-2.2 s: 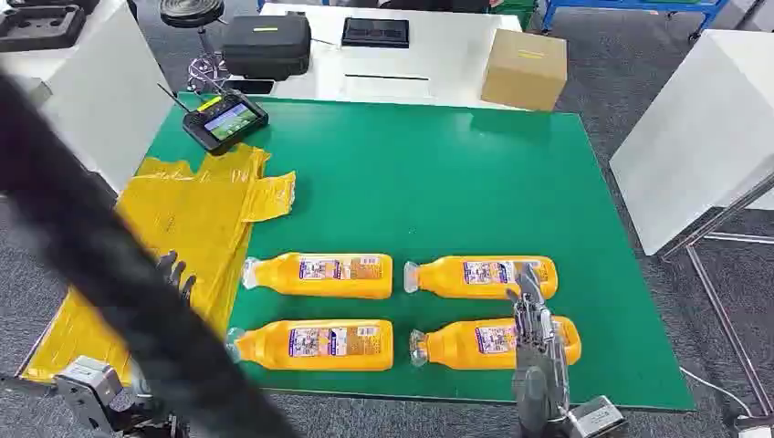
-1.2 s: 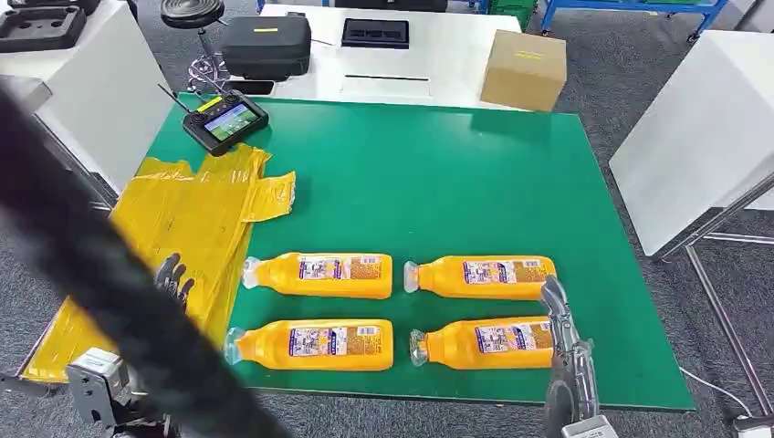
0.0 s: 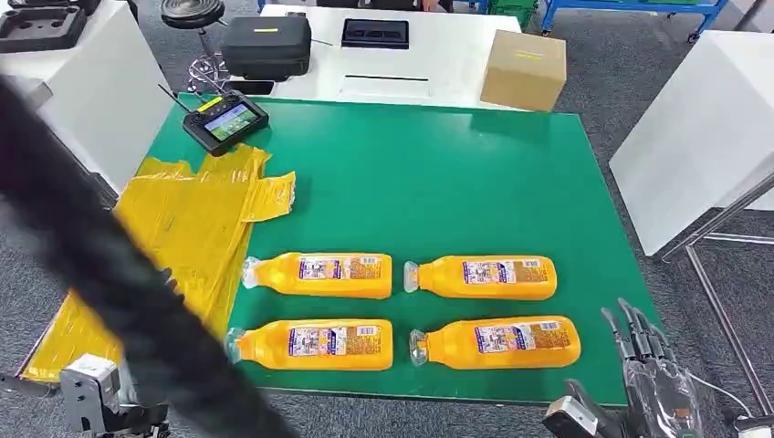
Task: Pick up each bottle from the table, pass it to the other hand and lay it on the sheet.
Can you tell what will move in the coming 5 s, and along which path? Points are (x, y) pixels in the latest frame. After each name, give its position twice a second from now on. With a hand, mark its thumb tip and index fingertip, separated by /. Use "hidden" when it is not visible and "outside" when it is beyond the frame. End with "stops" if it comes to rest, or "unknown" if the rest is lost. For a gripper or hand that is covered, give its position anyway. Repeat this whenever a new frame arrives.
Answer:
orange detergent bottle: (499, 342) (499, 342) (499, 342) (499, 342) (499, 341) (496, 338) (489, 334) (455, 331) (437, 273) (372, 250) (295, 239)
left robot hand: (131, 319)/(150, 269) (133, 318)/(157, 270) (140, 311)/(165, 263) (146, 306)/(171, 258) (146, 304)/(172, 256) (143, 302)/(172, 255) (140, 300)/(174, 253) (147, 302)/(177, 251) (162, 298)/(193, 249) (186, 279)/(202, 237) (212, 257)/(209, 224)
right robot hand: (571, 382)/(605, 310) (562, 361)/(594, 294) (537, 362)/(558, 295) (521, 369)/(535, 301) (518, 367)/(530, 304) (519, 363)/(531, 307) (513, 358)/(524, 305) (494, 358)/(491, 295) (472, 311)/(475, 245) (407, 297)/(415, 233) (333, 294)/(342, 233)

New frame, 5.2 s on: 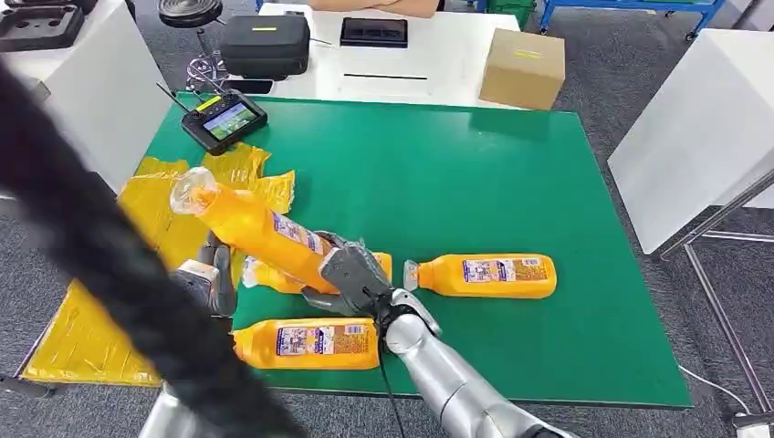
orange detergent bottle: (264, 235) (253, 244) (251, 246) (253, 246) (254, 246) (249, 246) (246, 246) (242, 245) (237, 248) (187, 256) (133, 241)
left robot hand: (223, 248)/(212, 219) (246, 251)/(234, 204) (265, 257)/(241, 200) (284, 264)/(244, 198) (284, 263)/(249, 198) (268, 263)/(260, 214) (261, 263)/(262, 219) (256, 263)/(259, 218) (250, 265)/(250, 216) (157, 267)/(173, 210) (86, 246)/(104, 197)
right robot hand: (304, 293)/(313, 233) (294, 303)/(304, 245) (291, 305)/(303, 247) (291, 306)/(304, 248) (291, 306)/(304, 248) (288, 307)/(300, 247) (287, 307)/(299, 247) (285, 308)/(297, 241) (291, 297)/(302, 225) (363, 276)/(359, 211) (405, 269)/(392, 214)

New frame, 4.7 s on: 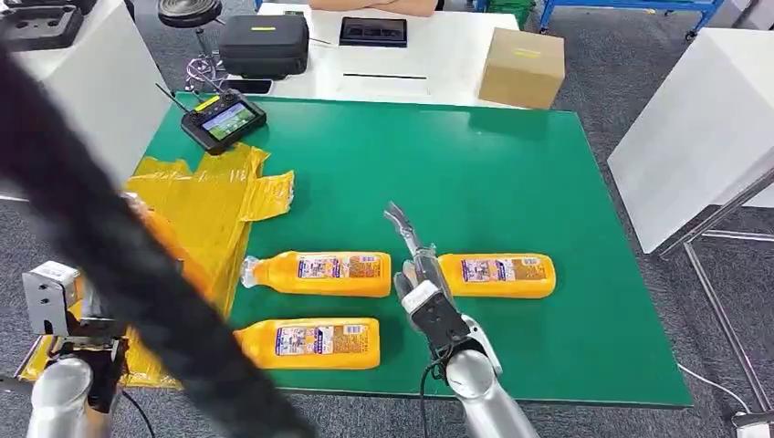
orange detergent bottle: (155, 256) (118, 230) (157, 235) (169, 249) (179, 234) (188, 216) stops
left robot hand: (97, 266)/(128, 206) (79, 232)/(87, 191) (169, 265)/(173, 206) (192, 282)/(201, 225) (187, 276)/(187, 214) (136, 261)/(140, 216) (58, 267)/(87, 232) (37, 310)/(64, 254) (44, 302)/(71, 250) (51, 296)/(79, 248) (57, 292)/(85, 245)
right robot hand: (399, 277)/(386, 213) (409, 264)/(395, 214) (408, 263)/(396, 214) (408, 263)/(393, 216) (404, 270)/(388, 218) (405, 289)/(403, 225) (446, 312)/(468, 245) (527, 346)/(558, 273) (538, 327)/(568, 261) (526, 317)/(550, 259) (514, 308)/(533, 256)

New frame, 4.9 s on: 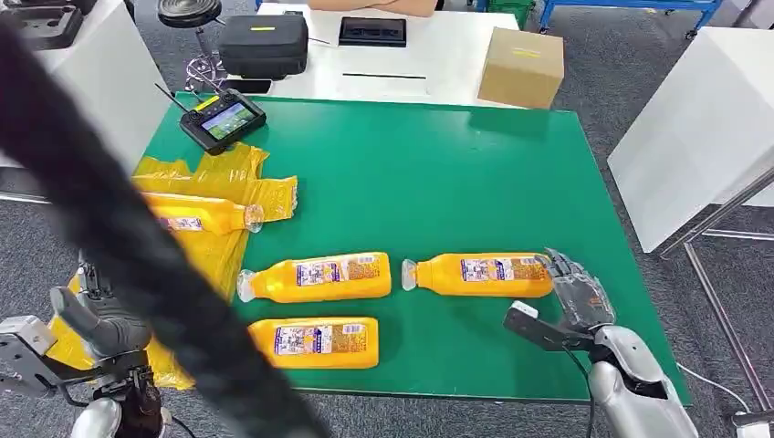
orange detergent bottle: (484, 276) (483, 273) (483, 273) (481, 272) (479, 270) (477, 263) (477, 251) (457, 223) (425, 182) (344, 167) (273, 190)
left robot hand: (57, 292)/(85, 246) (59, 292)/(88, 242) (65, 290)/(92, 244) (67, 286)/(99, 241) (68, 282)/(106, 237) (77, 279)/(116, 234) (91, 275)/(128, 231) (128, 262)/(149, 221) (180, 243)/(176, 205) (207, 229)/(193, 188) (186, 215)/(202, 179)
right robot hand: (516, 309)/(536, 256) (503, 307)/(524, 255) (497, 287)/(515, 236) (489, 287)/(506, 239) (481, 288)/(496, 242) (480, 284)/(495, 240) (484, 276)/(499, 234) (468, 257)/(483, 210) (438, 229)/(453, 174) (364, 222)/(382, 162) (305, 248)/(315, 187)

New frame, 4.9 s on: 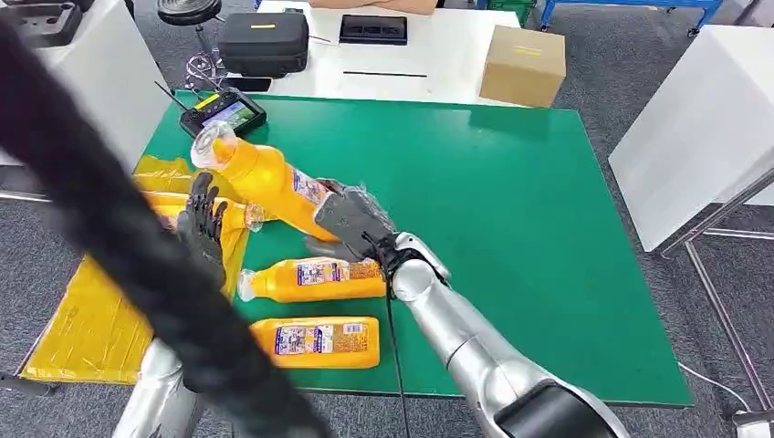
orange detergent bottle: (276, 185) (262, 212) (248, 220) (243, 221) (245, 216) (248, 215) (248, 219) (248, 236) hidden hidden (163, 238)
left robot hand: (186, 215)/(203, 174) (184, 213)/(197, 200) (185, 211)/(205, 181) (200, 208)/(216, 171) (224, 204)/(230, 169) (243, 201)/(241, 177) (243, 203)/(244, 182) (244, 215)/(244, 194) (184, 221)/(165, 197) (123, 227)/(86, 201) (115, 252)/(58, 202)
right robot hand: (307, 243)/(318, 182) (298, 266)/(302, 207) (285, 275)/(294, 216) (280, 277)/(290, 218) (279, 275)/(290, 216) (279, 276)/(290, 218) (279, 279)/(290, 220) (266, 287)/(276, 212) (321, 267)/(326, 195) (376, 248)/(376, 178) (411, 248)/(405, 179)

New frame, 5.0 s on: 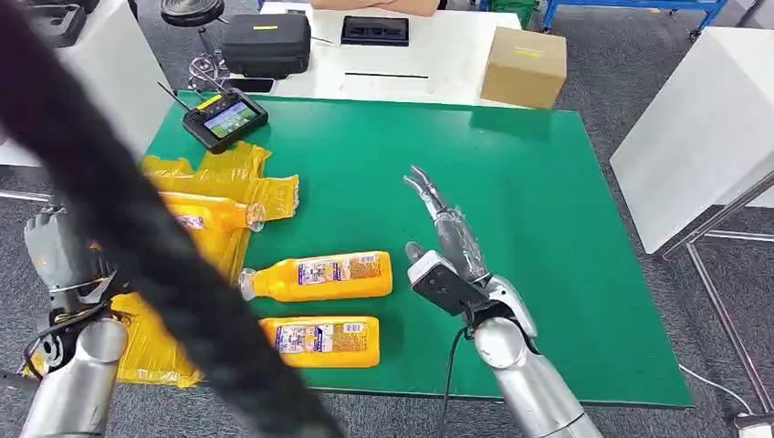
orange detergent bottle: (163, 238) (193, 221) stops
left robot hand: (115, 252)/(58, 202) (126, 250)/(75, 201) (121, 250)/(66, 202) (86, 247)/(66, 200) (68, 245)/(68, 199) (74, 245)/(71, 200) (84, 237)/(82, 197) (89, 233)/(86, 194) (93, 232)/(91, 194) (96, 232)/(94, 194) (101, 232)/(98, 194)
right robot hand: (411, 248)/(405, 179) (418, 252)/(408, 183) (414, 252)/(403, 184) (408, 268)/(409, 202) (405, 278)/(413, 218) (408, 280)/(413, 229) (373, 272)/(376, 222) (331, 272)/(332, 220) (312, 283)/(315, 233) (314, 293)/(321, 245) (316, 293)/(329, 249)

